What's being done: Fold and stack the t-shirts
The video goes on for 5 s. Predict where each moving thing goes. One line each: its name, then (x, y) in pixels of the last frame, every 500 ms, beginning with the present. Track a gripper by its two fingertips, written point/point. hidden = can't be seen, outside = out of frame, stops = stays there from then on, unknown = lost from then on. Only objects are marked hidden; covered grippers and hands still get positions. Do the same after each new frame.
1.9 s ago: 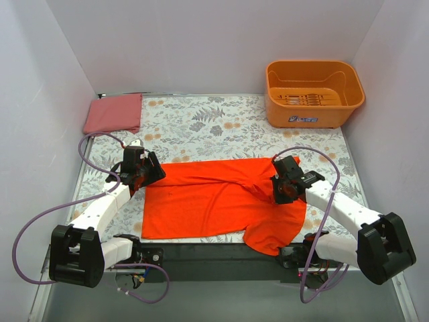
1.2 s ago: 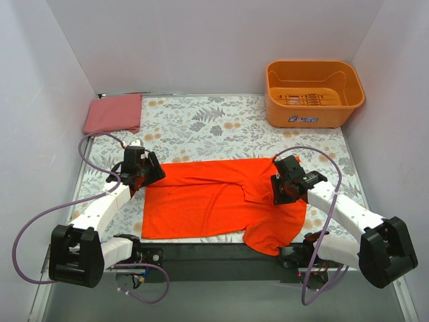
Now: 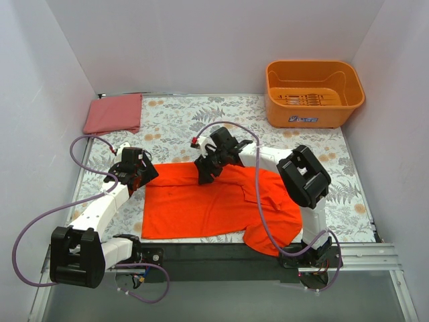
robot's left gripper: (139, 182)/(154, 173) (140, 182)/(154, 173) (141, 181)/(155, 173) (153, 182)/(159, 178) (152, 190)/(156, 188) (152, 190)/(156, 187) (151, 189)/(156, 186) (151, 188)/(156, 186) (150, 187)/(155, 184) (151, 175)/(156, 172) (152, 179)/(157, 176)
robot's right gripper: (199, 183)/(204, 175) (196, 189)/(199, 182) (200, 200)/(202, 194) (215, 187)/(221, 181) (242, 200)/(248, 196) (248, 200)/(248, 200) (244, 200)/(244, 200) (237, 198)/(237, 198) (261, 166)/(266, 166) (294, 157)/(299, 161) (291, 157)/(295, 160)

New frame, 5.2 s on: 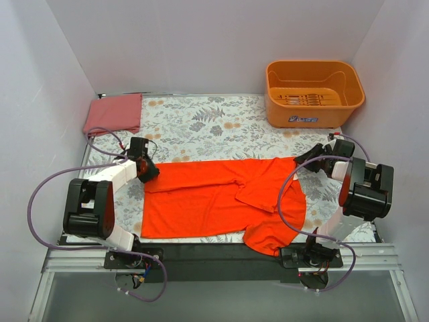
orange-red t-shirt: (227, 199) (227, 190) (226, 180) stops
robot's left gripper: (151, 178)/(156, 175) (152, 167)/(157, 164) (154, 150)/(162, 145) (153, 143)/(161, 138) (156, 164)/(162, 160) (146, 165)/(157, 157) (137, 194)/(150, 184) (138, 202)/(147, 193) (139, 207)/(147, 200) (143, 202)/(144, 201) (143, 197)/(145, 196)
robot's right gripper: (295, 159)/(296, 159) (299, 152)/(299, 152) (303, 137)/(305, 139) (288, 145)/(291, 148) (268, 177)/(270, 179) (279, 174)/(284, 177) (277, 181)/(286, 182) (276, 181)/(284, 182) (275, 183)/(284, 184) (278, 184)/(287, 186) (289, 197)/(298, 200)

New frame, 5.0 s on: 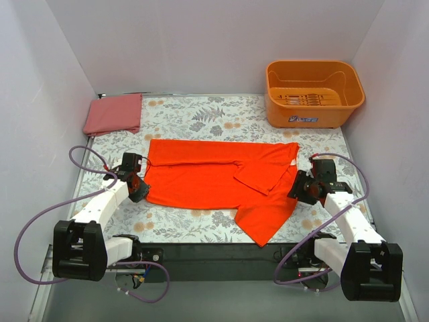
orange-red t-shirt: (226, 180) (226, 180) (226, 180) (226, 180) (227, 178) (227, 171) (226, 167) stops
robot's left gripper: (143, 197)/(144, 196) (144, 195)/(145, 194) (143, 195)/(145, 194) (143, 195)/(145, 194) (142, 192)/(143, 191) (141, 179)/(142, 177) (143, 173)/(145, 171) (143, 169)/(144, 167) (139, 170)/(148, 162) (135, 181)/(145, 172) (137, 184)/(148, 175)
robot's right gripper: (288, 195)/(297, 198) (291, 202)/(299, 205) (290, 203)/(295, 206) (293, 206)/(293, 206) (295, 197)/(295, 197) (295, 184)/(295, 184) (293, 173)/(293, 173) (292, 169)/(292, 169) (288, 166)/(295, 169) (266, 175)/(277, 175) (251, 203)/(261, 199)

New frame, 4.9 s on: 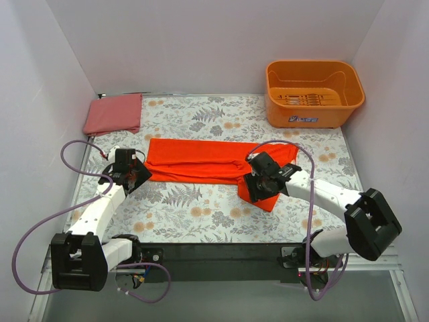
orange-red t-shirt: (225, 166) (225, 165) (225, 165) (223, 163) (223, 162) (223, 162) (223, 162) (223, 162) (223, 163) (224, 166) (226, 174)
robot's left gripper: (136, 184)/(147, 175) (138, 183)/(149, 175) (138, 184)/(149, 175) (138, 184)/(149, 175) (139, 186)/(150, 177) (142, 187)/(151, 178) (143, 183)/(151, 174) (142, 180)/(149, 173) (143, 176)/(146, 173) (143, 184)/(144, 182) (142, 198)/(148, 190)
robot's right gripper: (251, 200)/(262, 196) (256, 204)/(260, 203) (261, 183)/(261, 183) (261, 147)/(261, 147) (257, 143)/(267, 140) (289, 171)/(304, 179) (288, 175)/(297, 186) (289, 171)/(296, 182) (291, 176)/(294, 181) (302, 185)/(302, 185) (301, 186)/(306, 190)

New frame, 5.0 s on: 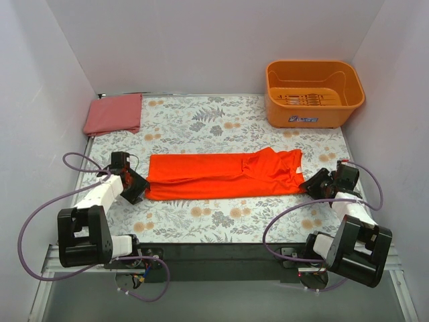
robot's left gripper: (141, 199)/(148, 190) (141, 182)/(146, 177) (161, 186)/(166, 181) (163, 184)/(167, 180) (164, 178)/(165, 176) (156, 176)/(164, 168) (150, 174)/(158, 167) (152, 188)/(157, 184) (153, 191)/(158, 188) stops
robot's right gripper: (301, 185)/(307, 191) (296, 170)/(307, 177) (274, 164)/(286, 165) (266, 166)/(278, 166) (264, 167)/(274, 167) (244, 175)/(251, 172) (208, 178)/(213, 171) (190, 180)/(193, 174) (192, 179)/(192, 179) (193, 174)/(193, 174) (197, 172)/(199, 170)

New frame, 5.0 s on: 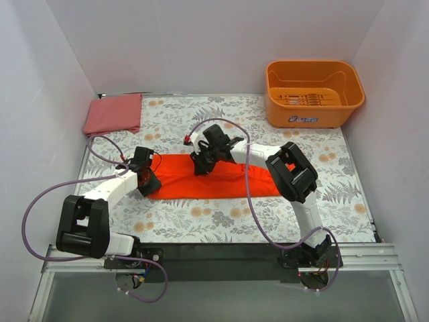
robot's left gripper: (152, 192)/(157, 189) (151, 179)/(160, 173) (150, 178)/(160, 172) (151, 178)/(161, 172) (152, 178)/(162, 172) (153, 180)/(163, 175) (155, 186)/(164, 182) (154, 188)/(163, 183) stops
robot's right gripper: (195, 174)/(196, 172) (229, 153)/(234, 150) (241, 160)/(245, 159) (244, 163)/(246, 162) (236, 154)/(236, 154) (238, 161)/(244, 159) (289, 172)/(295, 174) (297, 173)/(302, 175) (298, 179)/(299, 180) (301, 183)/(301, 183) (310, 184)/(310, 184)

